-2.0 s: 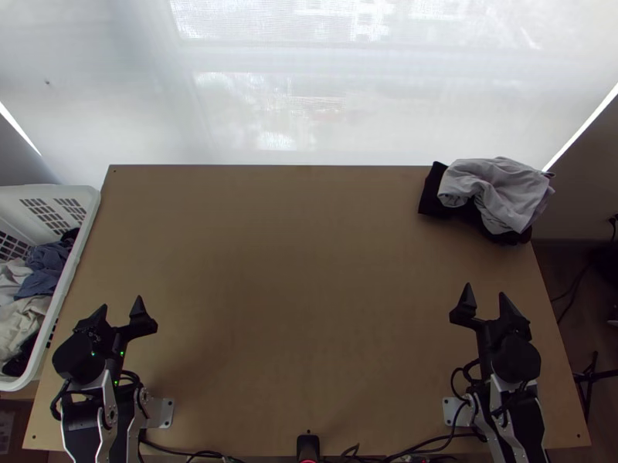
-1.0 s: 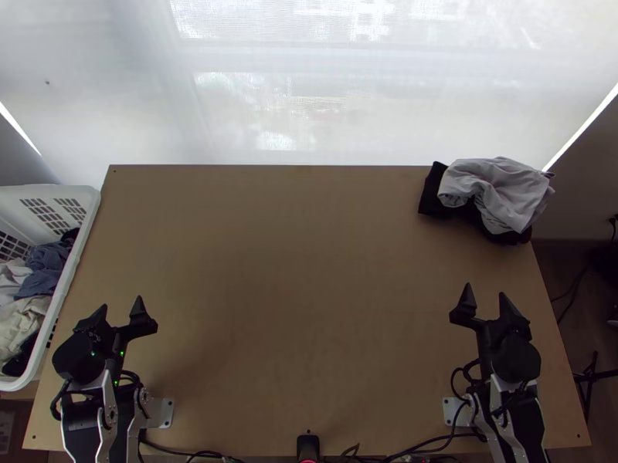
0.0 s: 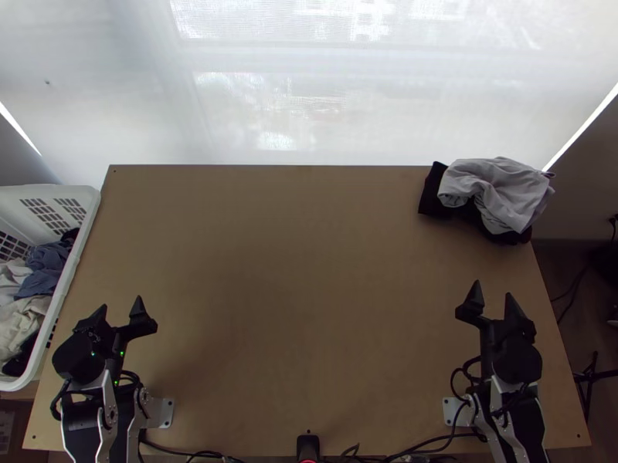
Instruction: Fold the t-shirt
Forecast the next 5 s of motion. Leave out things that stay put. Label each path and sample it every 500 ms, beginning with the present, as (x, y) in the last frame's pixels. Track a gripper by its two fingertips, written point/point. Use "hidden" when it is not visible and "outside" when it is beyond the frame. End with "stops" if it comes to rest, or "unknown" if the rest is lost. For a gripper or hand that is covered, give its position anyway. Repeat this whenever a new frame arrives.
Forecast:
beige t-shirt: (16, 325) (16, 325) (16, 325) (16, 325) (16, 325) (16, 325) (16, 325) (14, 312) (9, 279) (4, 247) (100, 172)
robot's left gripper: (107, 305)/(143, 297) (98, 296)/(136, 289) (83, 273)/(119, 261) (45, 264)/(75, 242) outside/(22, 233) outside/(1, 270) outside outside outside outside outside
robot's right gripper: (472, 280)/(505, 293) (481, 259)/(526, 267) (461, 227)/(509, 225) (471, 221)/(518, 221) (465, 218)/(510, 217) (446, 219)/(487, 216) (441, 225)/(481, 221) (442, 227)/(483, 224) (448, 231)/(490, 228) (454, 235)/(496, 233) (456, 237)/(498, 236)

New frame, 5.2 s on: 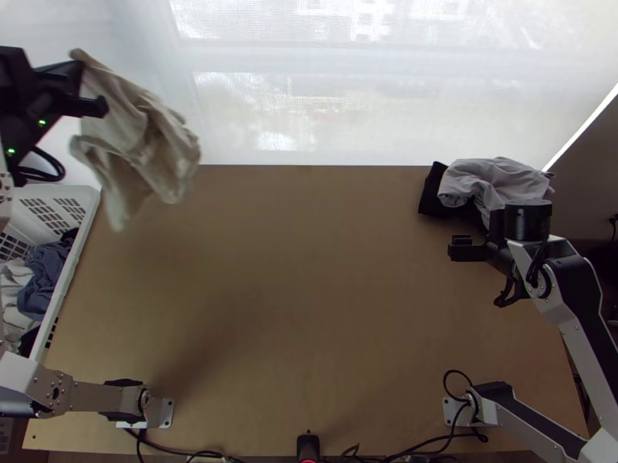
beige t-shirt: (138, 142) (186, 195) (235, 248) (283, 301) (283, 303) (283, 305) (283, 304) (283, 303) (274, 297) (254, 285) (243, 282)
robot's left gripper: (87, 63)/(87, 63) (280, 185)/(280, 185) (282, 331)/(282, 331) (240, 364)/(244, 383) (253, 274)/(268, 293) (260, 226)/(277, 241) (268, 228)/(284, 242) (277, 233)/(277, 233) (231, 192)/(231, 192) (177, 183)/(177, 183) (158, 193)/(158, 193)
robot's right gripper: (456, 238)/(498, 237) (458, 240)/(500, 240) (456, 240)/(498, 240) (455, 239)/(496, 239) (451, 239)/(493, 237) (424, 255)/(462, 235) (414, 257)/(451, 233) (413, 258)/(449, 234) (401, 253)/(435, 226) (322, 284)/(345, 252) (282, 304)/(301, 274)

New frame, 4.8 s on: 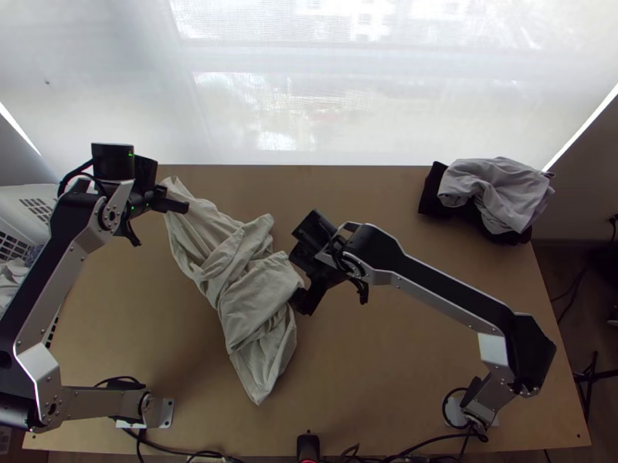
beige t-shirt: (243, 282) (243, 282) (242, 282) (245, 271) (242, 239) (233, 208) (243, 201) (268, 219) (289, 245) (286, 250) (283, 248)
robot's left gripper: (161, 190)/(161, 190) (158, 199)/(158, 199) (158, 205)/(158, 205) (146, 198)/(146, 198) (107, 165)/(107, 165) (24, 128)/(24, 128) outside (90, 165)/(90, 165) (158, 212)/(158, 212) (160, 214)/(160, 214) (157, 193)/(157, 193)
robot's right gripper: (293, 302)/(313, 271) (279, 298)/(298, 271) (291, 278)/(294, 275) (313, 240)/(314, 240) (353, 182)/(353, 182) (401, 139)/(402, 138) (461, 99)/(462, 99) (448, 80)/(449, 79) (366, 113)/(366, 112) (332, 141)/(361, 124) (279, 224)/(303, 195)

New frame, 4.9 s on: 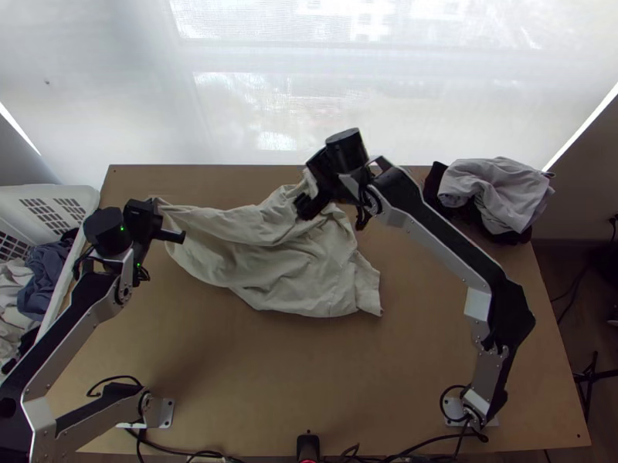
beige t-shirt: (284, 249) (277, 245) (276, 244) (276, 244) (254, 231) (232, 217) (188, 205) (154, 217) (131, 229) (149, 228) (216, 223)
robot's left gripper: (157, 199)/(157, 199) (159, 179)/(159, 179) (158, 175)/(158, 175) (153, 175)/(153, 175) (141, 177)/(141, 177) (101, 161)/(101, 161) (22, 159)/(22, 159) outside outside outside (134, 98)/(134, 98)
robot's right gripper: (292, 197)/(318, 172) (258, 299)/(271, 264) (258, 318)/(269, 287) (269, 303)/(271, 299) (278, 263)/(279, 263) (284, 204)/(285, 203) (292, 163)/(292, 162) (257, 154)/(257, 154) (217, 150)/(217, 149) (246, 159)/(246, 159) (311, 175)/(311, 174)

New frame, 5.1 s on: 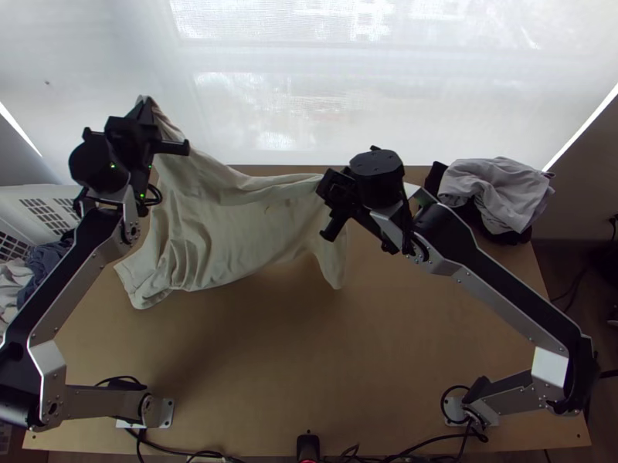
beige t-shirt: (230, 222) (261, 195) (224, 118) (251, 163) (268, 218) (283, 250) (295, 250) stops
robot's left gripper: (155, 97)/(155, 97) (179, 70)/(179, 70) (66, 16)/(66, 16) (70, 95)/(70, 95) (192, 285)/(192, 285) (241, 358)/(241, 358) (220, 300)/(235, 310) (163, 251)/(183, 255) (171, 222)/(193, 226) (180, 218)/(201, 223) (185, 226)/(200, 230)
robot's right gripper: (324, 174)/(324, 174) (370, 148)/(370, 148) (364, 87)/(365, 86) (361, 91)/(362, 90) (376, 134)/(377, 133) (405, 175)/(406, 175) (420, 186)/(421, 186) (396, 206)/(424, 178) (396, 207)/(429, 180) stops

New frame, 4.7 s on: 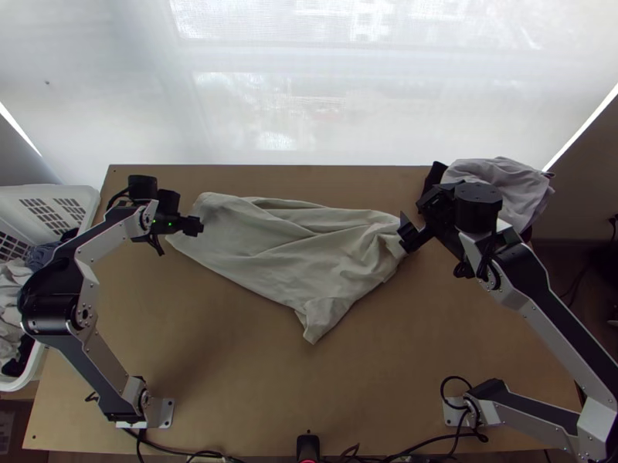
beige t-shirt: (296, 252) (296, 251) (295, 251) (294, 249) (293, 247) (293, 247) (293, 242) (284, 234) (266, 226) (257, 204) (262, 155)
robot's left gripper: (182, 221)/(201, 225) (188, 229)/(197, 231) (188, 228)/(188, 228) (179, 207)/(179, 207) (176, 205)/(176, 205) (176, 207)/(176, 207) (168, 209)/(168, 209) (151, 217)/(151, 217) (109, 221)/(109, 221) (80, 200)/(80, 200) (70, 132)/(70, 132)
robot's right gripper: (398, 211)/(432, 183) (397, 210)/(431, 182) (389, 217)/(421, 188) (336, 293)/(352, 256) (305, 348)/(311, 309) (300, 339)/(305, 312) (322, 290)/(322, 290) (364, 246)/(364, 246) (356, 201)/(356, 201) (370, 151)/(370, 151) (393, 83)/(393, 83)

